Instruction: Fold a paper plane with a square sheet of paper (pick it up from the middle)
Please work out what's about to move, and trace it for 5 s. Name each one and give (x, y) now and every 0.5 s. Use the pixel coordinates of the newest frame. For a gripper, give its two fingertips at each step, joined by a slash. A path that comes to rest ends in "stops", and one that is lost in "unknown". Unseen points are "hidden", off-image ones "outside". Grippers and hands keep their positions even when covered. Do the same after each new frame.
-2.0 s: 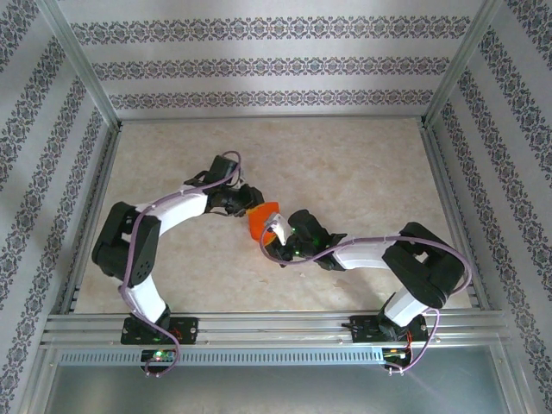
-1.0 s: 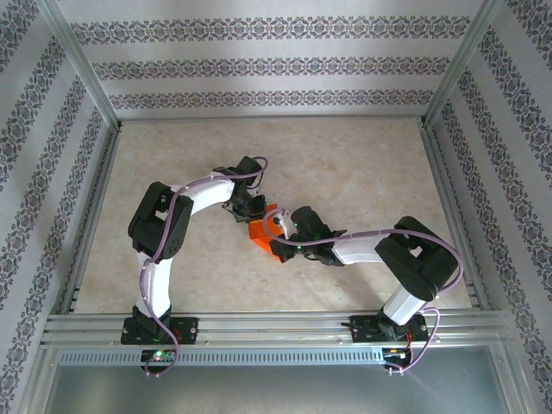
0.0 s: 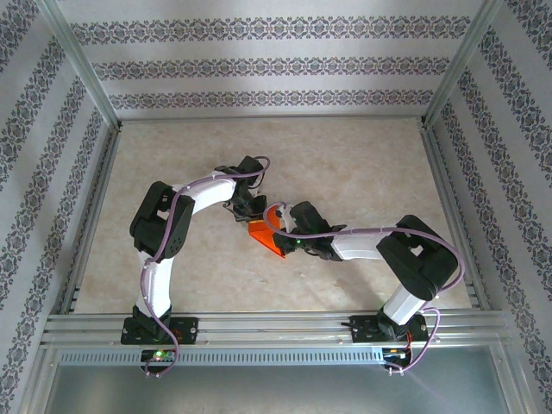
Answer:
robot's left gripper: (261, 221)/(262, 221) (261, 221)/(262, 221) (263, 216)/(266, 215) (258, 224)/(259, 223) (258, 224)/(259, 223) (258, 224)/(259, 224) (258, 224)/(259, 224) (258, 224)/(259, 224) (258, 218)/(261, 217) (259, 230)/(261, 229) (264, 238)/(266, 238)

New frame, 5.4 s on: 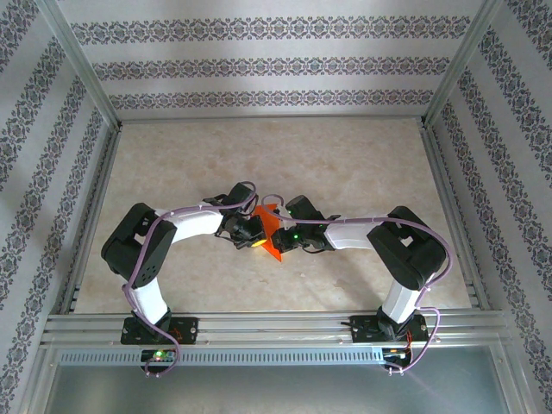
robot's right gripper: (274, 242)/(274, 242) (274, 242)/(274, 242) (278, 222)/(284, 222) (273, 246)/(274, 246) (272, 252)/(273, 252) (273, 253)/(273, 253) (276, 256)/(276, 256) (285, 259)/(285, 259) (277, 252)/(277, 252) stops

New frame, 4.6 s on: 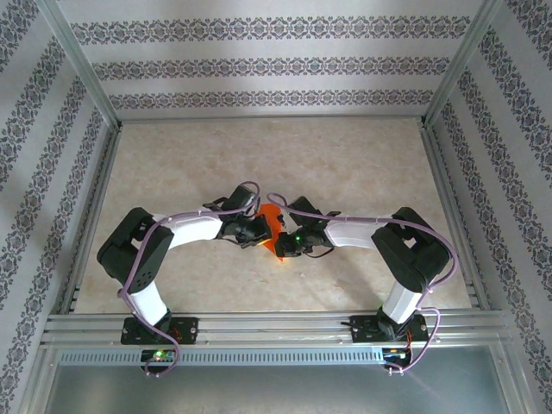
robot's left gripper: (269, 239)/(270, 238) (270, 243)/(271, 243) (261, 237)/(262, 237) (250, 231)/(252, 230) (245, 216)/(248, 215) (263, 237)/(264, 237) (252, 236)/(253, 236) (255, 235)/(255, 234) (255, 235)/(255, 235) (254, 235)/(254, 235) (255, 229)/(258, 228)
robot's right gripper: (277, 254)/(277, 254) (277, 254)/(277, 254) (278, 251)/(278, 251) (277, 250)/(277, 250) (277, 250)/(277, 250) (276, 251)/(277, 251) (276, 251)/(276, 251) (274, 246)/(274, 246) (264, 243)/(264, 243) (273, 251)/(273, 251) (286, 250)/(288, 250)

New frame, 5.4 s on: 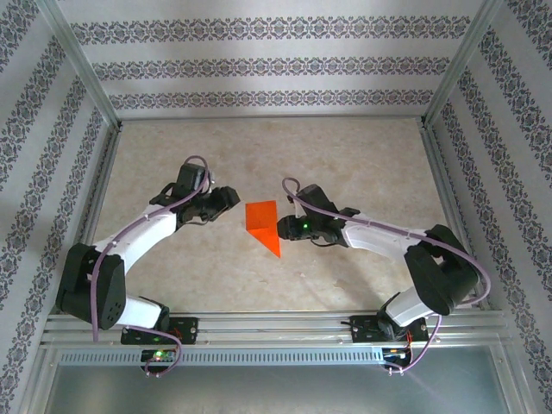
orange folded paper: (264, 224) (264, 224) (264, 224) (264, 224) (264, 224) (264, 224) (266, 222) (268, 217) stops
robot's left gripper: (228, 208)/(239, 201) (234, 229)/(244, 219) (240, 234)/(248, 225) (248, 233)/(254, 227) (251, 231)/(256, 227) (256, 231)/(257, 229) (258, 226)/(258, 225) (264, 219)/(265, 218) stops
robot's right gripper: (279, 230)/(287, 230) (263, 227)/(268, 227) (269, 230)/(274, 230) (272, 232)/(276, 232) (272, 232)/(276, 232) (272, 231)/(277, 232) (282, 210)/(297, 209) (295, 214)/(312, 208) (279, 235)/(290, 226) (274, 232)/(283, 225) (277, 231)/(282, 227)

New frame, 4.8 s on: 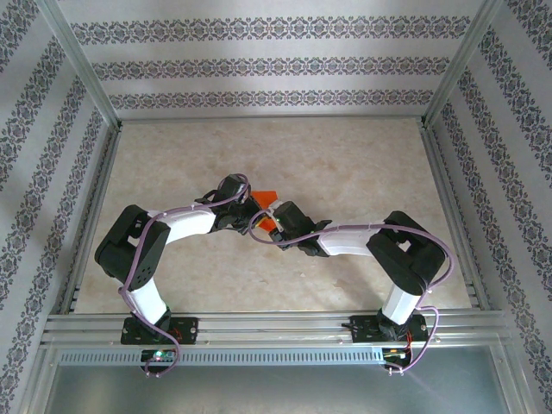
robot's left gripper: (264, 218)/(264, 218) (263, 218)/(264, 218) (263, 219)/(265, 217) (245, 206)/(250, 200) (254, 224)/(258, 219) (260, 224)/(264, 219) (263, 223)/(269, 217) (261, 225)/(268, 218) (261, 225)/(267, 220) (261, 218)/(266, 215) (270, 216)/(272, 214)

